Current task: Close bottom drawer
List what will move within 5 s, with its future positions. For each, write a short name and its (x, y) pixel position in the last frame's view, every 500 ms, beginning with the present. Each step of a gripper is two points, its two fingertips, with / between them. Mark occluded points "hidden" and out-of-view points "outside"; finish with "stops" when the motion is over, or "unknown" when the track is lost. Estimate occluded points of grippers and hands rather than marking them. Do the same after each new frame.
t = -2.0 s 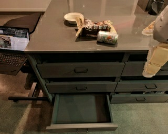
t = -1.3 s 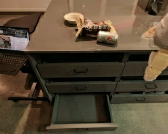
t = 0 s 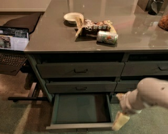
robot gripper with yellow fingers: (116, 95)/(113, 129) (113, 103)/(106, 133) (109, 107)/(101, 133) (106, 109)/(98, 133) (105, 111)/(97, 133) (104, 112)/(95, 133) (103, 112)/(94, 133) (103, 112)/(93, 133) (102, 111)/(94, 133) (102, 110)/(96, 133) (101, 109)/(96, 133)

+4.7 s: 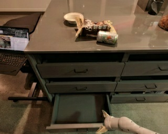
dark grey drawer with black handle: (82, 113) (82, 113) (82, 113) (82, 113) (82, 112) (82, 112) (82, 111) (82, 110) (82, 109) (82, 105) (82, 104)
robot gripper with yellow fingers: (102, 110)/(96, 133) (101, 109)/(96, 132) (100, 109)/(95, 131) (99, 109)/(95, 130) (98, 109)/(94, 129) (97, 110)/(93, 127) (96, 108)/(92, 125) (95, 107)/(91, 123) (93, 107)/(90, 120) (91, 107)/(90, 112) (90, 106)/(90, 108)

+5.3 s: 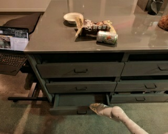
dark grey drawer with black handle: (82, 104) (82, 104) (82, 104) (82, 104) (82, 104) (82, 104) (82, 104) (82, 103) (82, 101) (82, 100) (82, 99)
robot gripper with yellow fingers: (90, 105)/(90, 107) (91, 105)/(90, 106) (91, 104)/(89, 108) (94, 99)/(88, 113) (98, 95)/(90, 115) (100, 94)/(91, 113) (101, 93)/(92, 111) (98, 94)/(93, 108) (98, 96)/(95, 103) (98, 97)/(96, 99) (98, 97)/(97, 98)

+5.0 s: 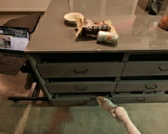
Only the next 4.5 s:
robot gripper with yellow fingers: (98, 97)/(97, 98) (98, 97)/(96, 99) (98, 98)/(97, 99) (98, 98)/(97, 99) (97, 97)/(96, 99) (96, 97)/(95, 98) (96, 97)/(95, 98) (95, 96)/(94, 97) stops

